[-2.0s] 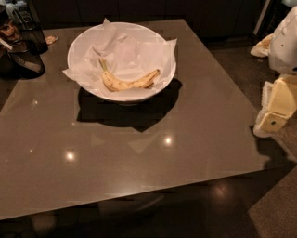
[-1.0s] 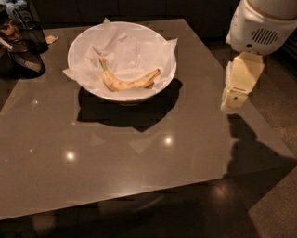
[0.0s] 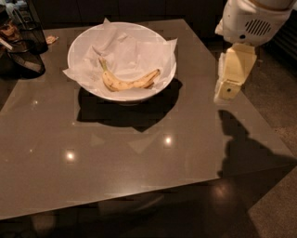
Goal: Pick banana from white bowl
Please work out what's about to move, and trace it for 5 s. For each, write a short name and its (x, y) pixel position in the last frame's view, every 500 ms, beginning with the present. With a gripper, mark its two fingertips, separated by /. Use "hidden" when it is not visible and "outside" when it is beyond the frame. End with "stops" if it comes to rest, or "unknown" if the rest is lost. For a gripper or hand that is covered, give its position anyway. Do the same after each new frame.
robot gripper: (221, 102)/(216, 32) (209, 93)/(202, 25) (199, 88)/(190, 20) (191, 80)/(184, 13) (183, 72)/(177, 6) (176, 66)/(171, 1) (171, 62)/(167, 0) (158, 61)/(152, 8) (144, 60)/(136, 17) (141, 66)/(132, 23) (141, 73)/(133, 34)

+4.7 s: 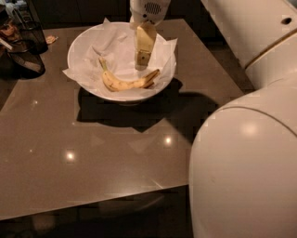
robot gripper: (141, 68)/(132, 26) (142, 76)/(134, 38) (141, 81)/(134, 46) (140, 84)/(134, 51) (139, 85)/(132, 55) (137, 89)/(131, 61) (135, 92)/(129, 66) (134, 93)/(129, 69) (134, 93)/(129, 71) (135, 94)/(130, 74) (134, 93)/(131, 78)

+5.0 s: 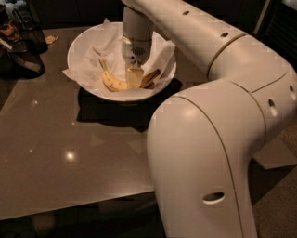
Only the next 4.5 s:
yellow banana: (127, 82) (127, 82) (129, 79) (130, 76) (131, 73) (130, 70) (125, 68) (124, 68) (124, 77) (123, 86)
robot gripper: (134, 93)/(131, 78) (134, 90)/(131, 79) (135, 90)/(133, 79) (137, 89)/(135, 76) (138, 86)/(136, 73) (137, 85)/(136, 71) (135, 85)/(133, 69) (134, 85)/(132, 69) (135, 97)/(132, 79) (135, 107)/(132, 87)

